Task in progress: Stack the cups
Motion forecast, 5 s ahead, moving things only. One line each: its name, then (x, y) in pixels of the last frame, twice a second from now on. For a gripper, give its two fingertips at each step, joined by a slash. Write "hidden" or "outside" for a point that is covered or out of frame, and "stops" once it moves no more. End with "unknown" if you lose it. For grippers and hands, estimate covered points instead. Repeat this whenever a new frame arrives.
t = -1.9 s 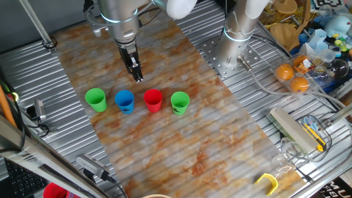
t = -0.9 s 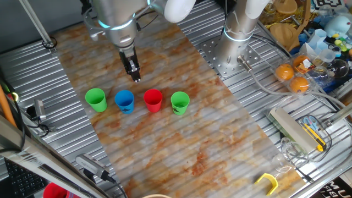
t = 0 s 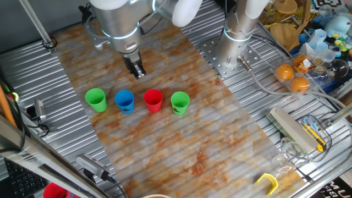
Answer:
gripper: (137, 75)/(137, 75) (140, 80)/(140, 80) (139, 86)/(139, 86) (139, 86)/(139, 86) (140, 84)/(140, 84) (139, 84)/(139, 84) (139, 84)/(139, 84) (144, 83)/(144, 83) (166, 78)/(166, 78) stops

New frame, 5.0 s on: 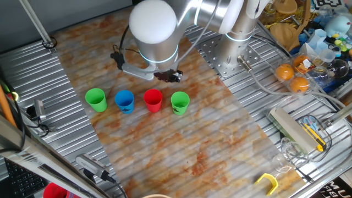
green cup with dark print: (180, 103) (180, 103) (180, 103) (180, 103) (180, 103) (180, 103) (180, 103) (179, 105) (181, 101) (176, 95) (165, 93)
gripper: (167, 79)/(166, 79) (174, 87)/(169, 85) (176, 94)/(171, 92) (174, 95)/(169, 92) (175, 98)/(171, 96) (174, 98)/(170, 96) (173, 99)/(169, 97) (172, 100)/(171, 99) (174, 96)/(174, 96) (168, 89)/(168, 89) (155, 86)/(155, 86)

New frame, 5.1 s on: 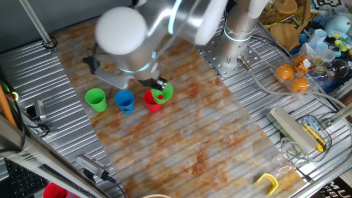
green cup with dark print: (162, 92) (157, 89) (156, 90) (155, 92) (153, 100) stops
gripper: (153, 85)/(152, 85) (148, 82)/(148, 82) (148, 84)/(147, 84) (147, 86)/(146, 86) (148, 86)/(145, 84) (147, 86)/(142, 85) (142, 89)/(138, 88) (141, 90)/(136, 89) (141, 90)/(137, 88) (141, 91)/(137, 88) (133, 92)/(129, 90)

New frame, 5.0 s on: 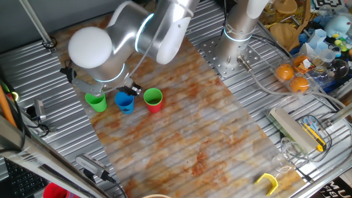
blue cup: (125, 102) (125, 102) (125, 102) (125, 102) (125, 101) (126, 97) (127, 95) (128, 94) (129, 93) (128, 89) (137, 87)
gripper: (133, 92)/(129, 90) (132, 98)/(127, 97) (133, 100)/(129, 98) (134, 104)/(130, 102) (132, 102)/(132, 102) (131, 96)/(131, 96) (139, 93)/(139, 93) (139, 91)/(139, 90) (138, 91)/(138, 91) (137, 89)/(137, 89) (145, 83)/(145, 83)

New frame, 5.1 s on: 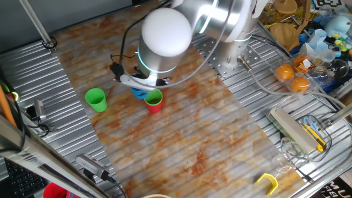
blue cup: (139, 86) (144, 88) (150, 89) (152, 92) (153, 95) stops
gripper: (148, 83)/(148, 83) (158, 88)/(158, 88) (160, 86)/(160, 86) (160, 87)/(160, 87) (161, 88)/(156, 87) (145, 89)/(135, 86) (130, 91)/(120, 88) (127, 90)/(122, 88) (122, 89)/(118, 86) (111, 89)/(106, 87) (103, 94)/(98, 92)

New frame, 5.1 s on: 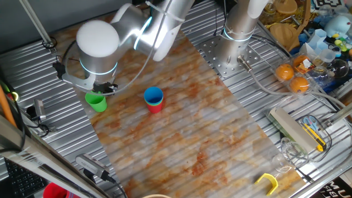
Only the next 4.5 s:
plain green cup: (96, 100) (96, 100) (96, 100) (96, 99) (99, 95) (107, 90) (116, 84) (120, 82) (131, 83) (144, 85)
gripper: (103, 94)/(99, 92) (106, 99)/(102, 98) (106, 100)/(101, 98) (105, 99)/(102, 98) (104, 94)/(104, 94) (118, 84)/(118, 84) (126, 83)/(126, 83) (128, 82)/(128, 82) (146, 78)/(146, 78) (155, 83)/(154, 83)

